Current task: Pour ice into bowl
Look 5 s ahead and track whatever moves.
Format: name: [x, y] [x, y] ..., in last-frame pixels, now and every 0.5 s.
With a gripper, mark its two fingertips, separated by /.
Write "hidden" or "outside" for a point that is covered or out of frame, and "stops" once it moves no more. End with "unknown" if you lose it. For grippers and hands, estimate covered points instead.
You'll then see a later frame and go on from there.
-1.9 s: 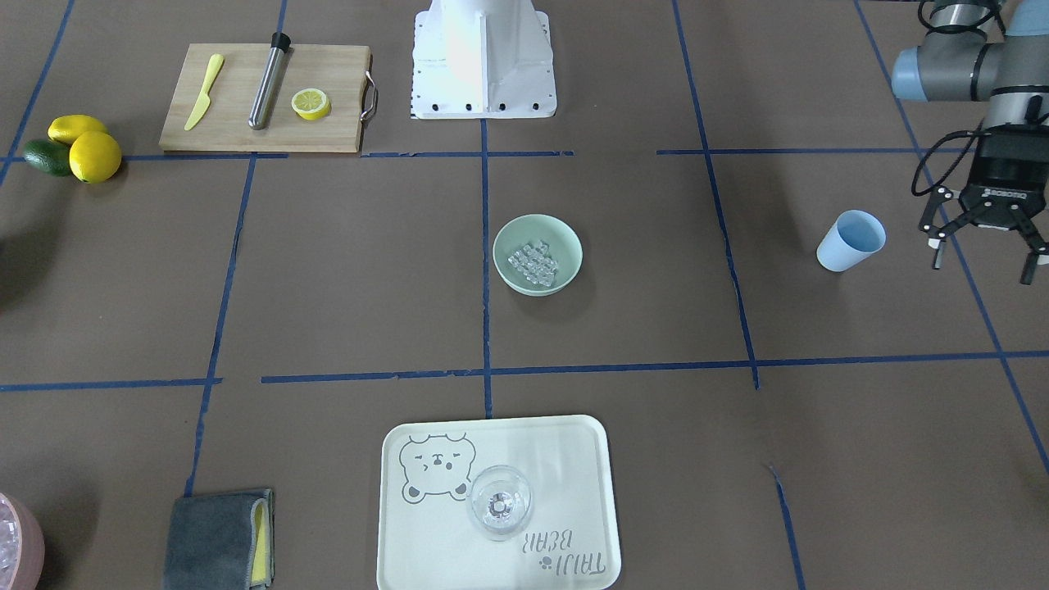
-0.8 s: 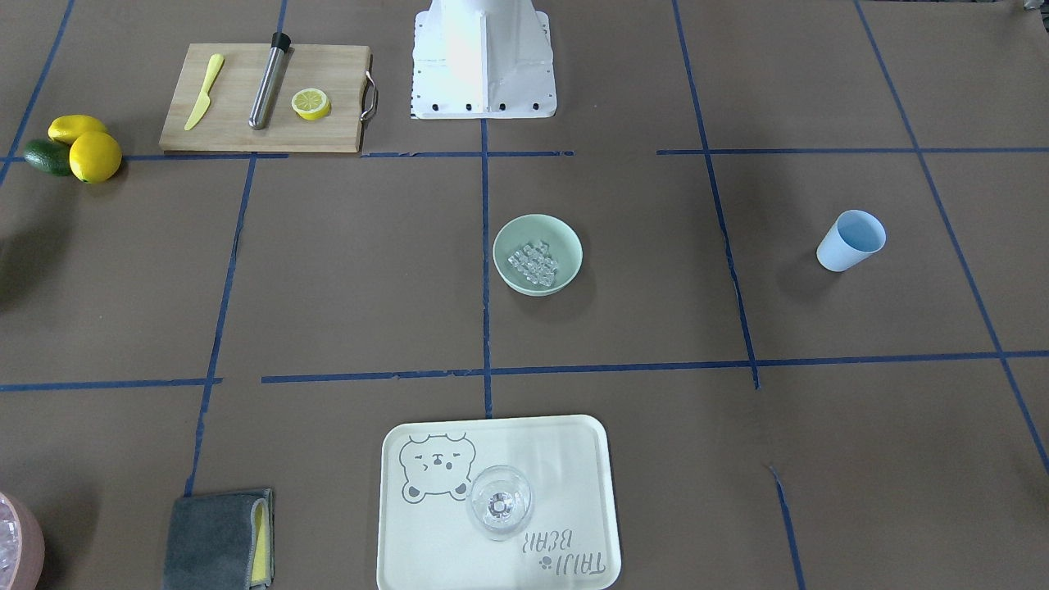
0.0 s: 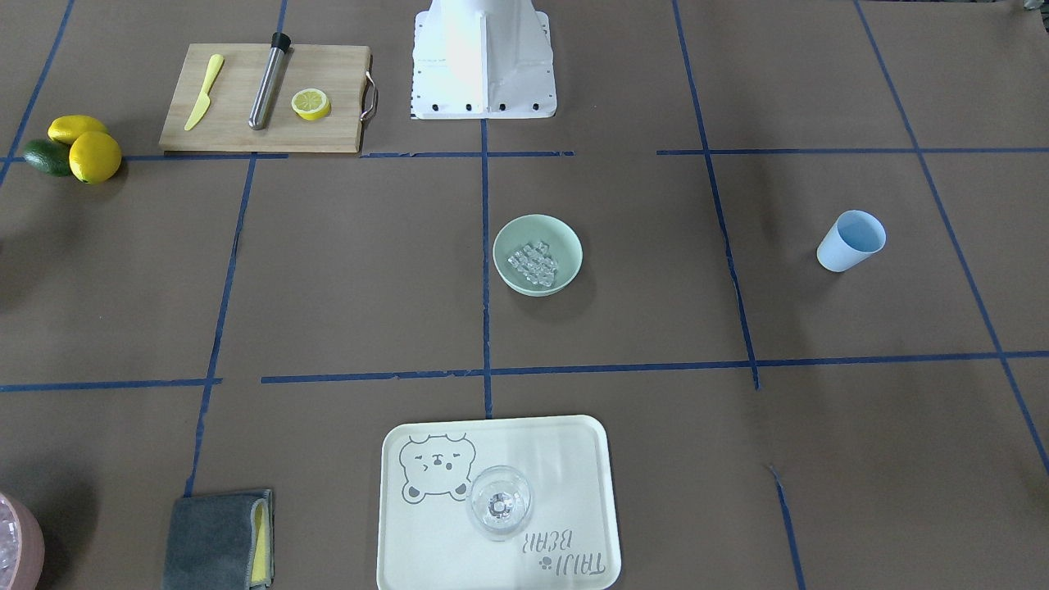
green bowl with ice: [538, 256] [538, 256] [538, 256] [538, 256] [538, 256] [538, 256] [538, 257] [533, 256] [486, 236] [397, 228] [272, 238]
robot's right gripper: outside [180, 188]/[119, 218] [338, 190]/[275, 208] [445, 199]/[383, 209] [513, 233]/[456, 238] [521, 256]/[474, 258] [509, 265]/[488, 266] [494, 262]/[491, 262] [425, 242]/[422, 243] [266, 247]/[262, 248] [139, 243]/[136, 244]

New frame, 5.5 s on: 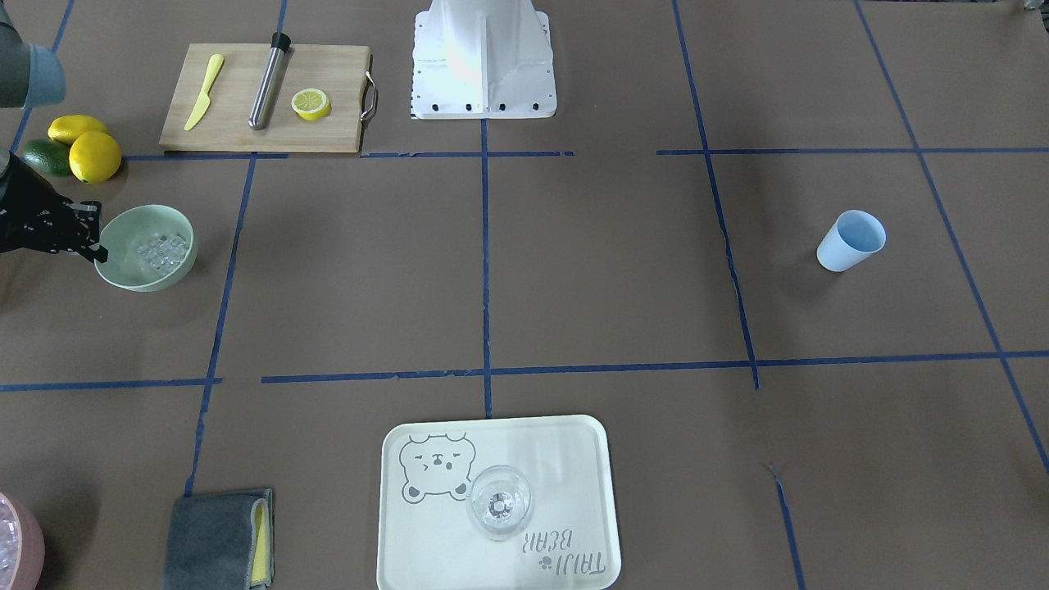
green bowl with ice: [146, 247] [133, 256] stops
robot's right gripper: [104, 259]/[102, 259] [91, 273]/[88, 274] [74, 272]/[42, 281] [19, 266]/outside outside outside outside outside stops

